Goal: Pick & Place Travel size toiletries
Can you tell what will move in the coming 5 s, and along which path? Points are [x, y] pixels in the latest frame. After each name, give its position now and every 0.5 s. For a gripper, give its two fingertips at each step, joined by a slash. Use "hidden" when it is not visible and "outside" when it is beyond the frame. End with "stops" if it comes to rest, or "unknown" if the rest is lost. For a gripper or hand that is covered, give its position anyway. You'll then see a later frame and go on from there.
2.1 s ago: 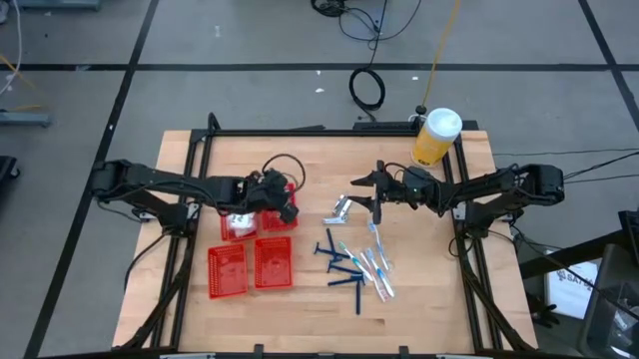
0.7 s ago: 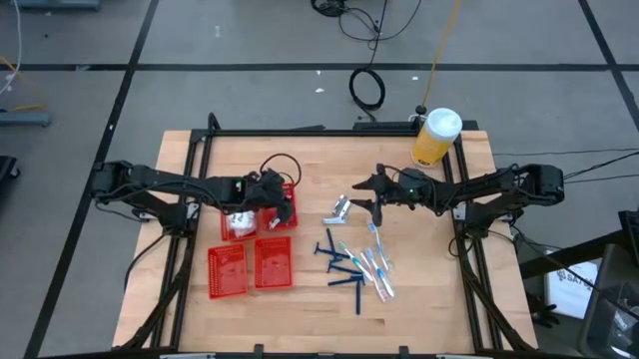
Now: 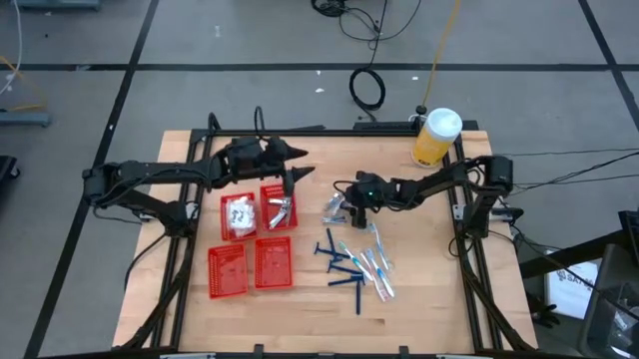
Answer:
silver nail clipper: [344, 207] [347, 208] [344, 199] [341, 190] [337, 182] [340, 180] [339, 185] [337, 189] [337, 187] [323, 187] [292, 200]
robot's left gripper: [309, 154]/[315, 168] [307, 154]/[312, 169] [306, 156]/[311, 171] [306, 157]/[311, 171] [308, 159]/[313, 174] [332, 168]/[335, 186] [339, 176]/[340, 194] [345, 180]/[345, 199] [345, 188]/[345, 190] [322, 167]/[323, 169] [289, 191]/[290, 192]
robot's right gripper: [342, 207]/[344, 196] [355, 217]/[356, 208] [353, 218]/[354, 211] [354, 214]/[354, 212] [342, 184]/[343, 181] [343, 188]/[344, 185] [344, 192]/[344, 189] [342, 195]/[342, 192] [342, 195]/[342, 192] [340, 194]/[343, 180] [341, 193]/[344, 177]

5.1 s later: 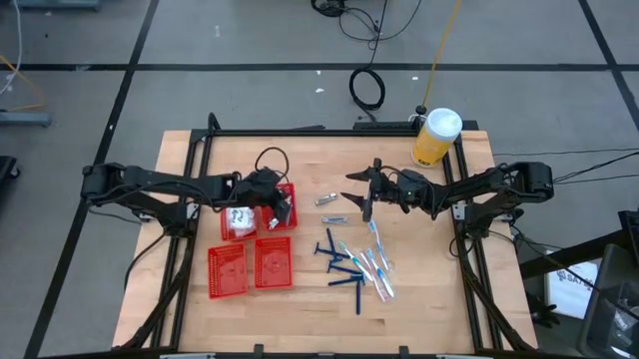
silver nail clipper: [286, 202] [283, 205] [280, 209] stops
silver nail clipper: [334, 220] [334, 220] [334, 220] [334, 220] [334, 220] [340, 216] [338, 202] [336, 190] stops
robot's left gripper: [287, 194]/[288, 195] [281, 199]/[287, 204] [292, 180]/[301, 191] [306, 156]/[313, 173] [305, 160]/[311, 176] [305, 161]/[311, 176] [305, 161]/[311, 176] [311, 169]/[314, 185] [327, 173]/[329, 191] [349, 180]/[350, 198] [351, 180]/[352, 198]
robot's right gripper: [341, 193]/[344, 177] [341, 197]/[344, 181] [342, 221]/[343, 205] [337, 228]/[337, 213] [343, 223]/[343, 216] [343, 217]/[343, 214] [342, 202]/[342, 202] [343, 192]/[343, 192] stops

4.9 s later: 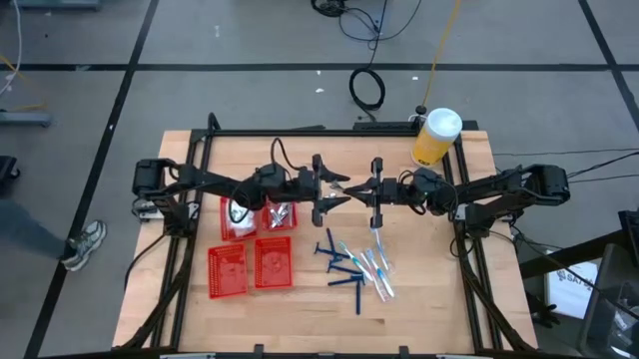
silver nail clipper: [338, 187] [338, 187] [334, 184] [322, 179] hidden [284, 203] [282, 207] stops
robot's left gripper: [351, 180]/[352, 198] [345, 178]/[345, 197] [345, 187]/[345, 189] [330, 171]/[330, 173] [304, 190]/[305, 192] [289, 195]/[290, 196] [281, 198]/[285, 202] [278, 187]/[288, 196] [281, 159]/[290, 172] stops
robot's right gripper: [344, 189]/[344, 189] [344, 189]/[344, 189] [344, 190]/[344, 190] [343, 203]/[344, 192] [344, 206]/[345, 192] [345, 206]/[345, 192] [345, 203]/[346, 190] [336, 200]/[338, 187] [325, 204]/[324, 193] [337, 208]/[337, 201] [337, 208]/[336, 206]

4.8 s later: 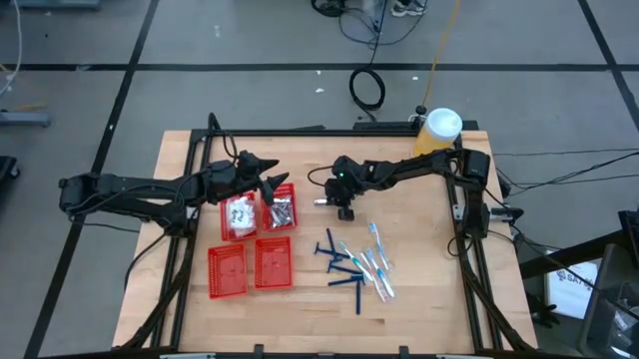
silver nail clipper: [326, 201] [330, 202] [334, 190] [335, 183] [334, 185] [334, 187] [334, 188] [327, 190] [307, 194] [290, 199] [280, 206]
robot's left gripper: [281, 161]/[289, 174] [281, 162]/[289, 174] [283, 162]/[291, 175] [310, 169]/[316, 185] [338, 182]/[341, 201] [339, 183]/[342, 202] [340, 188]/[341, 194] [339, 187]/[340, 189] [317, 182]/[318, 185] [291, 194]/[292, 196] [279, 202]/[281, 203]
robot's right gripper: [338, 208]/[338, 206] [332, 204]/[332, 202] [337, 191]/[337, 189] [338, 188]/[338, 185] [338, 189]/[338, 187] [338, 191]/[338, 188] [338, 192]/[338, 189] [338, 198]/[338, 187] [339, 205]/[339, 190] stops

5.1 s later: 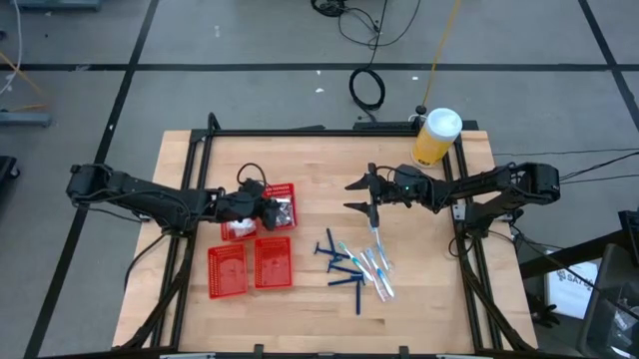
wrapped blue and white toothbrush: [379, 246] [379, 246] [379, 246] [379, 246] [380, 246] [380, 239] [367, 221] [354, 204] [347, 202] stops
robot's left gripper: [279, 203]/[281, 205] [278, 202]/[283, 206] [291, 191]/[295, 200] [287, 166]/[293, 175] [288, 170]/[294, 179] [289, 172]/[294, 180] [289, 171]/[294, 181] [292, 174]/[297, 184] [328, 195]/[330, 207] [344, 201]/[344, 214] [341, 194]/[343, 206]
robot's right gripper: [344, 204]/[344, 189] [344, 204]/[344, 189] [347, 212]/[346, 198] [374, 243]/[378, 230] [383, 249]/[391, 238] [392, 242]/[395, 238] [381, 217]/[381, 216] [350, 201]/[350, 200] [342, 204]/[342, 203] stops

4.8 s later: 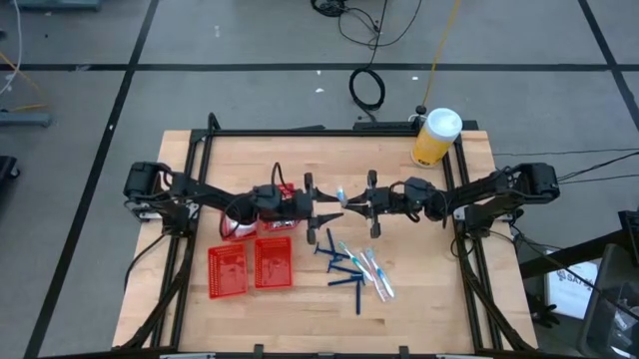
wrapped blue and white toothbrush: [343, 201] [344, 203] [344, 203] [344, 203] [344, 203] [343, 203] [343, 203] [321, 200] [265, 227] [233, 258] [231, 265]
robot's left gripper: [343, 198]/[344, 211] [340, 193]/[343, 206] [344, 197]/[345, 209] [346, 196]/[348, 209] [353, 198]/[355, 210] [351, 198]/[352, 210] [350, 198]/[351, 206] [338, 194]/[338, 195] [263, 231]/[263, 231] [240, 254]/[241, 254] [234, 258]/[239, 260]

